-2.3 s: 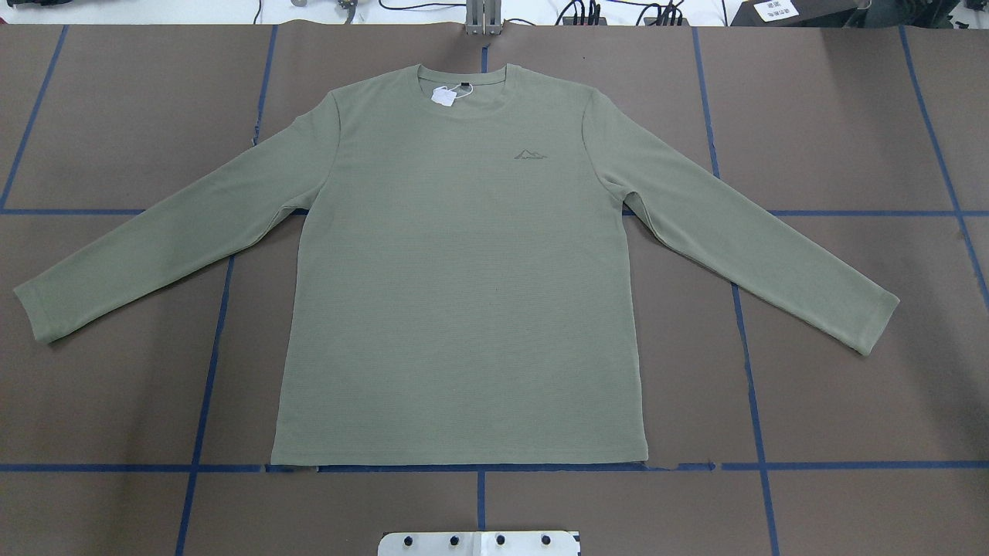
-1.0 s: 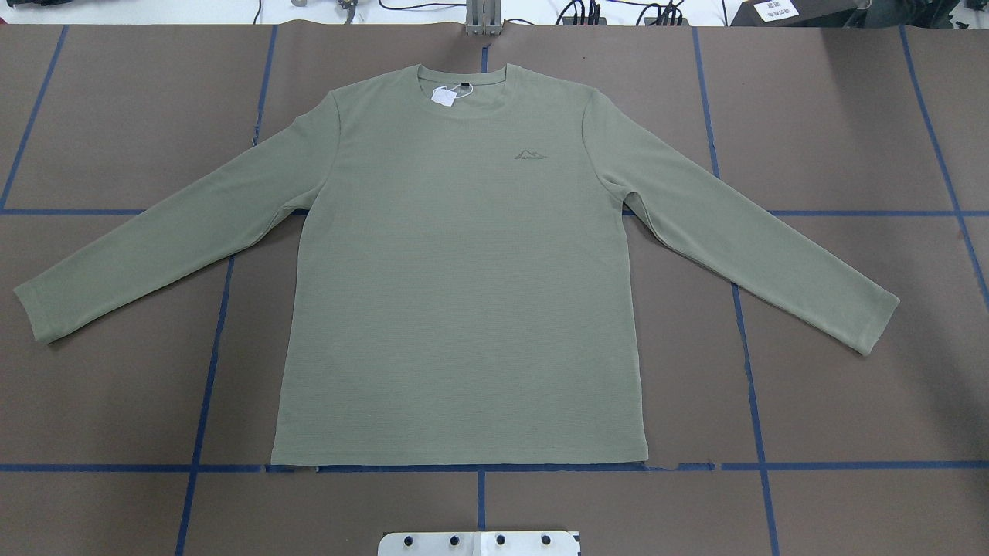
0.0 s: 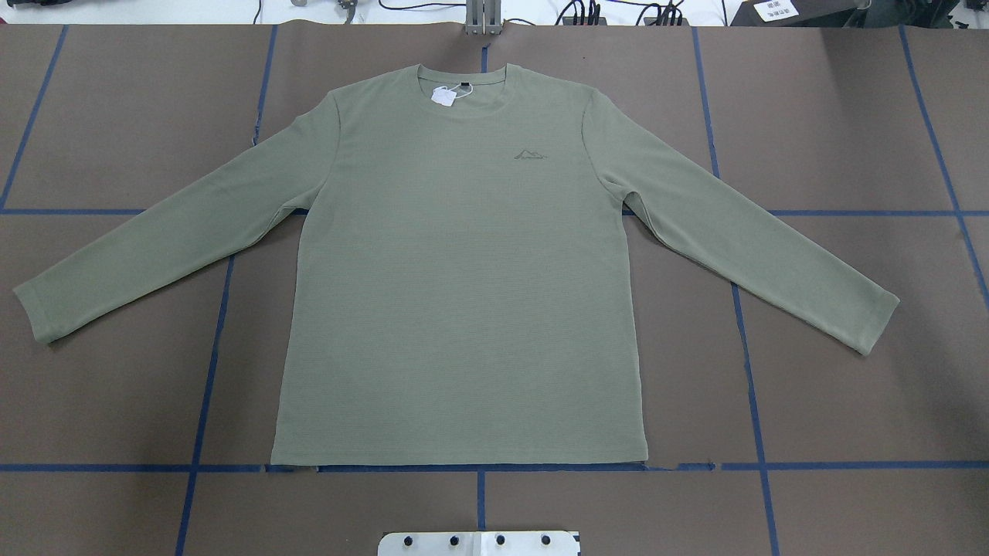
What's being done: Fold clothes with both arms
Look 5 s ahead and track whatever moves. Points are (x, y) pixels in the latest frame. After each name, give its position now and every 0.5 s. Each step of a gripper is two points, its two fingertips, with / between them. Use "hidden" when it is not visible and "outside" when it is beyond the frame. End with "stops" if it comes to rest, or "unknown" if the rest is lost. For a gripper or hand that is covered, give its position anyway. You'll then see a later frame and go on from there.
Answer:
robot's right gripper: outside (970, 208)/outside (895, 247)/(934, 255) (886, 273)/(916, 278) (881, 290)/(911, 294) (881, 296)/(908, 299) (882, 296)/(903, 298) (878, 292)/(898, 294) (885, 292)/(889, 292) (877, 273)/(878, 273) (831, 203)/(833, 203)

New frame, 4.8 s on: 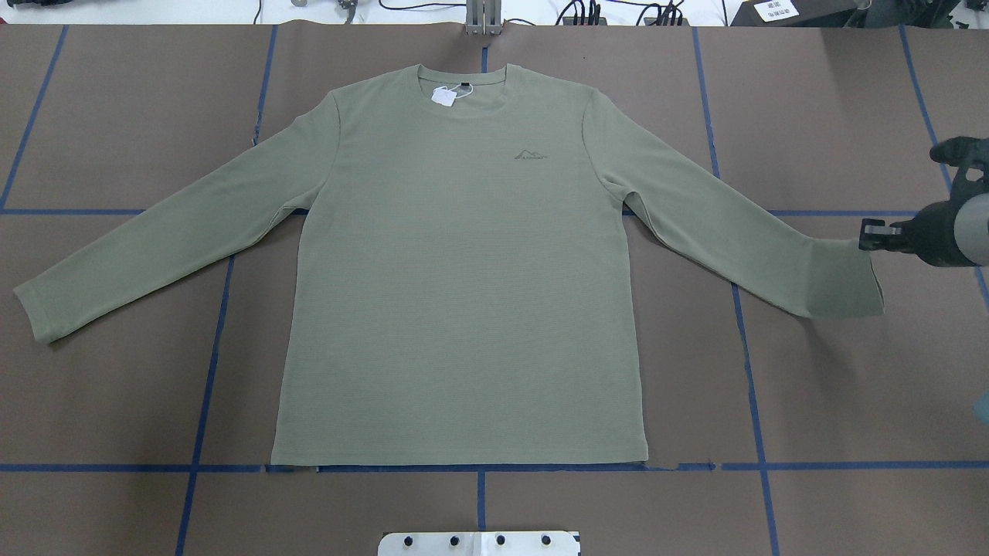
green long-sleeve shirt: (460, 264) (450, 261) (439, 263) (433, 265) stops
robot's left gripper: outside outside outside outside outside outside outside outside outside outside/(11, 246) (22, 278)/(62, 313)
robot's right gripper: (861, 242)/(862, 242) (777, 141)/(779, 141) (616, 72)/(617, 72) (461, 48)/(462, 49) (373, 84)/(374, 85) (305, 78)/(309, 80) (263, 60)/(289, 71) (336, 11)/(402, 30) (562, 4)/(631, 3) (801, 77)/(866, 67) (924, 109)/outside

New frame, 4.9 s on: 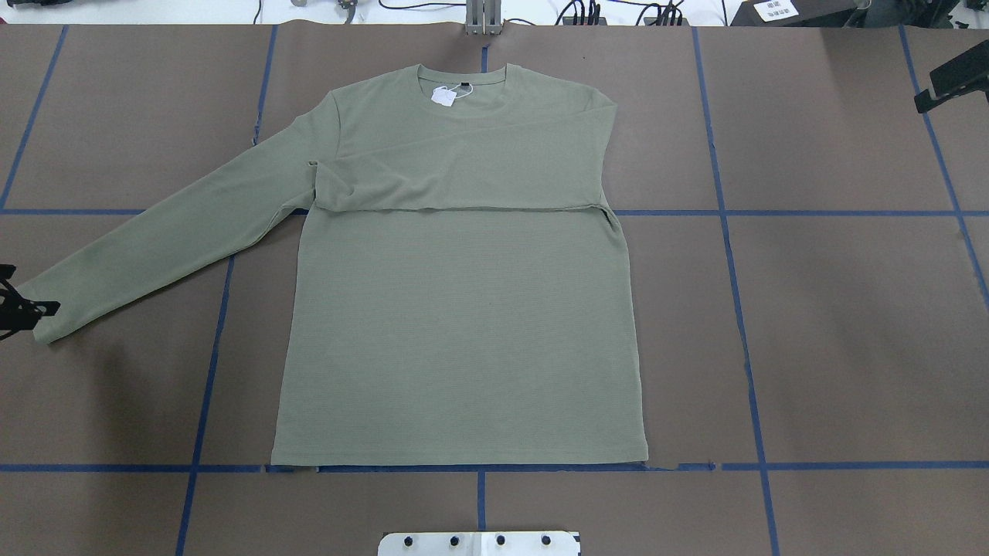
green long-sleeve shirt: (428, 270) (428, 270) (428, 270) (428, 270) (428, 270) (432, 269) (440, 268) (450, 268) (457, 270) (461, 273) (465, 275)
robot's left gripper: (15, 272)/(55, 306) (27, 303)/(64, 340) (21, 316)/(51, 349) (32, 317)/(57, 345) (42, 322)/(56, 338) (62, 315)/(62, 316) (114, 191)/(115, 192) (221, 74)/(223, 74) (396, 27)/(398, 27) (522, 116)/(524, 116) (587, 210)/(588, 211)
robot's right gripper: (918, 106)/(982, 100) (934, 117)/outside (936, 119)/outside (936, 121)/outside (937, 121)/outside (937, 122)/outside (970, 152)/outside outside outside stops

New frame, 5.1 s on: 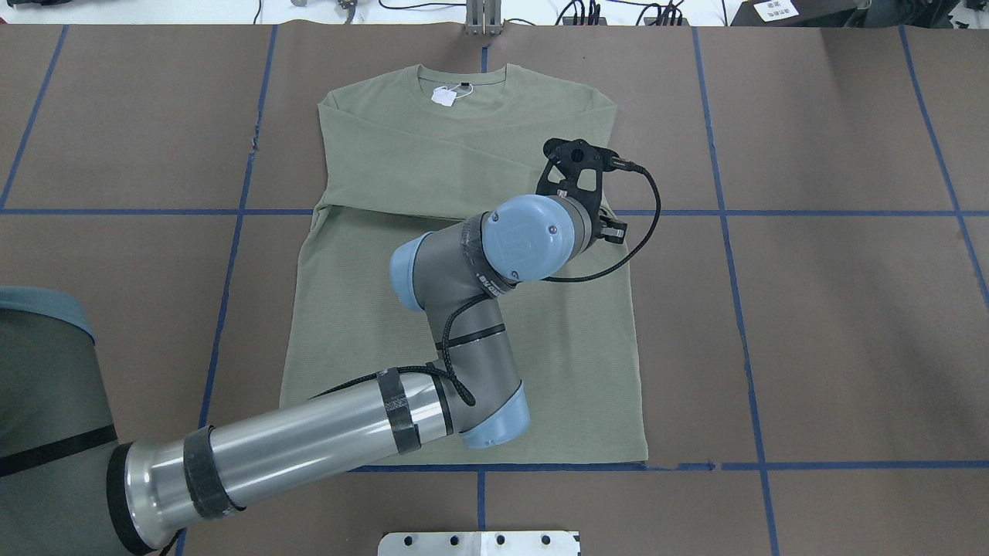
robot's left gripper: (590, 216)/(592, 217) (552, 200)/(598, 215) (449, 144)/(502, 169) (321, 113)/(375, 144) (197, 103)/(246, 141) (153, 117)/(200, 157) stops
robot's right gripper: outside outside (883, 135)/(938, 116) (678, 141)/(737, 129) (545, 170)/(602, 157) (509, 209)/(556, 195) (510, 225)/(545, 214) (512, 227)/(544, 217) (513, 228)/(541, 220) stops

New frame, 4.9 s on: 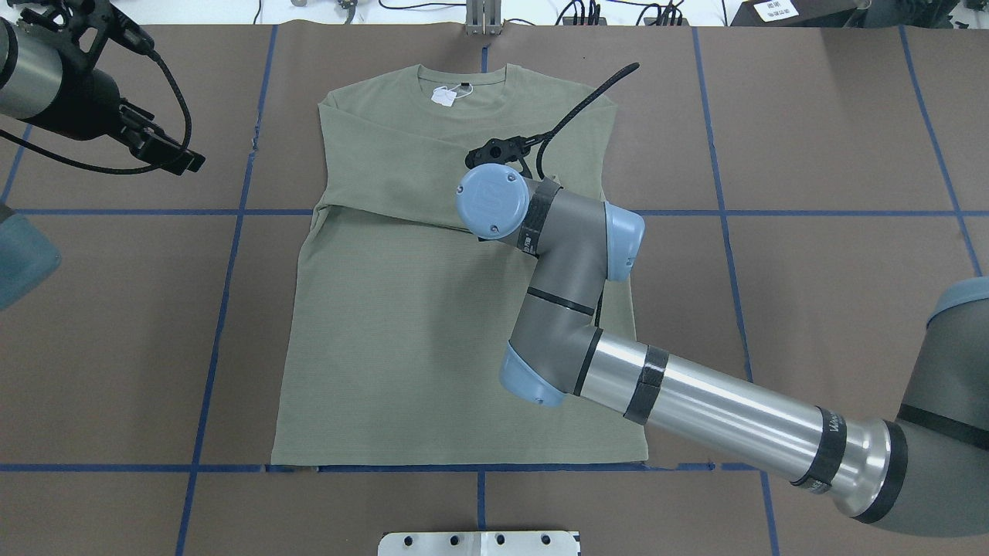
robot's left gripper: (153, 123)/(199, 162) (153, 122)/(199, 162) (153, 123)/(199, 162) (154, 123)/(200, 163) (155, 124)/(202, 163) (158, 123)/(205, 162) (162, 128)/(215, 158) (189, 182)/(242, 199) (205, 293)/(258, 293) (250, 405)/(290, 396) (257, 443)/(296, 434)
robot's right gripper: (519, 228)/(538, 223) (525, 228)/(535, 225) (524, 220)/(525, 220) (578, 206)/(579, 206) (613, 197)/(613, 196) (611, 190)/(633, 182) (573, 190)/(629, 178) (566, 248)/(627, 250) (570, 339)/(631, 351) (580, 387)/(634, 401) (585, 397)/(641, 411)

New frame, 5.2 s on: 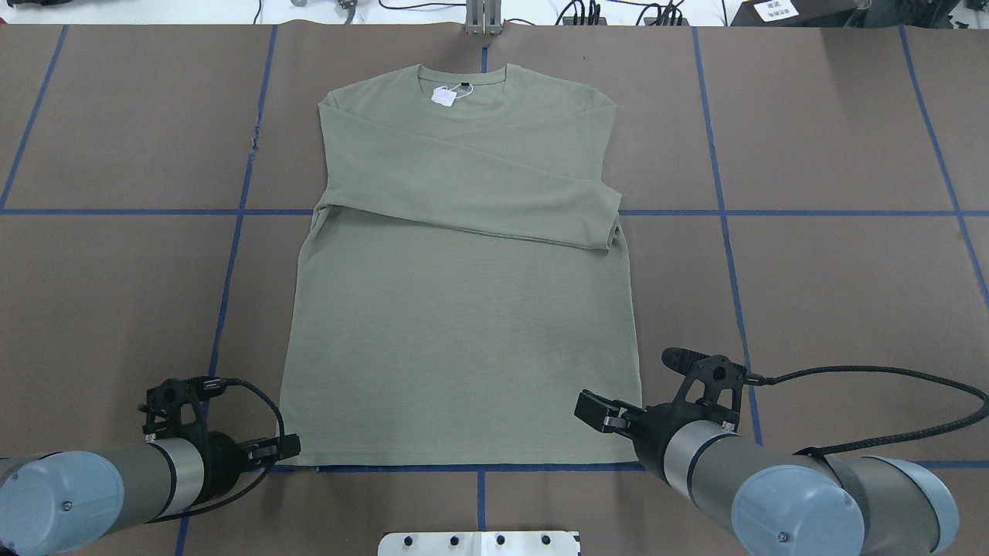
green long-sleeve shirt: (465, 275) (465, 275) (465, 275) (465, 275) (466, 275) (467, 275) (467, 275) (467, 275) (467, 275) (469, 281) (474, 301)
robot's left gripper: (260, 450)/(299, 441) (267, 456)/(303, 449) (276, 461)/(308, 454) (285, 458)/(303, 455) (305, 452)/(307, 452) (309, 452)/(311, 451) (309, 452)/(311, 452) (309, 452)/(311, 452) (309, 452)/(311, 451) (310, 450)/(312, 450) (288, 482)/(291, 481)
robot's right gripper: (584, 397)/(642, 411) (584, 397)/(642, 411) (586, 396)/(644, 410) (587, 398)/(644, 411) (599, 415)/(652, 431) (611, 434)/(668, 450) (611, 438)/(662, 451) (614, 441)/(657, 452) (615, 443)/(652, 452) (630, 441)/(632, 442) (676, 459)/(678, 460)

